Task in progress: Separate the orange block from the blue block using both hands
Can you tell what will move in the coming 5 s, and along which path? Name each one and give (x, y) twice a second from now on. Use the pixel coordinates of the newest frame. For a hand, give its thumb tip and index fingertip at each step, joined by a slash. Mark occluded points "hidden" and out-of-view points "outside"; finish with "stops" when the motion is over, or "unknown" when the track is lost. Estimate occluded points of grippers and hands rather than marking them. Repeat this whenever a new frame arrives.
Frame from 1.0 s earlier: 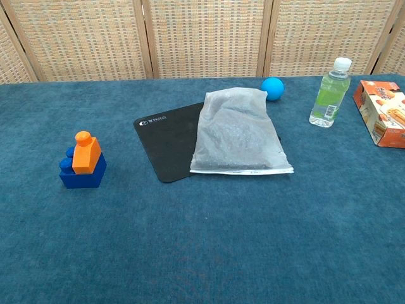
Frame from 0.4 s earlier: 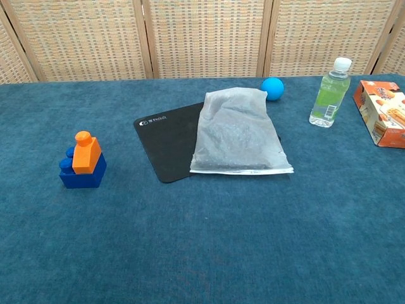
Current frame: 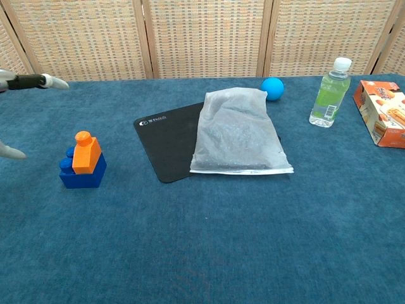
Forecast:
orange block: (87, 153) (87, 153) (87, 153) (84, 147) (76, 113) (84, 46) (128, 5) (169, 5) (183, 13) (186, 21) (187, 30)
blue block: (83, 169) (83, 169) (83, 169) (81, 164) (81, 132) (102, 67) (154, 21) (197, 18) (211, 23) (214, 28) (218, 34)
left robot hand: (25, 156)/(68, 87) (68, 169)/(102, 116) (73, 173)/(100, 133) (77, 167)/(95, 134) (75, 129)/(82, 100) (86, 55)/(83, 40) (126, 3)/(125, 13) (167, 0)/(167, 18) (182, 3)/(180, 30) (186, 10)/(184, 42) (187, 18)/(186, 53)
right robot hand: outside outside outside outside outside outside outside (352, 50)/(363, 0) (288, 48)/(292, 0) (251, 50)/(248, 0) (231, 53)/(228, 7)

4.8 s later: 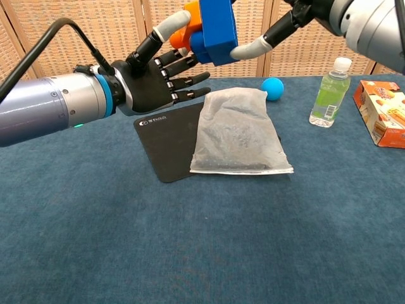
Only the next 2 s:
orange block: (188, 27) (185, 33) (128, 39) (80, 67) (63, 105)
blue block: (216, 34) (220, 34) (280, 45) (312, 80) (311, 122)
left robot hand: (189, 16)/(187, 51) (185, 22)/(185, 56) (127, 34)/(124, 49) (81, 75)/(80, 61) outside
right robot hand: (232, 54)/(227, 4) (230, 51)/(230, 12) (291, 61)/(288, 19) (329, 92)/(314, 44) outside

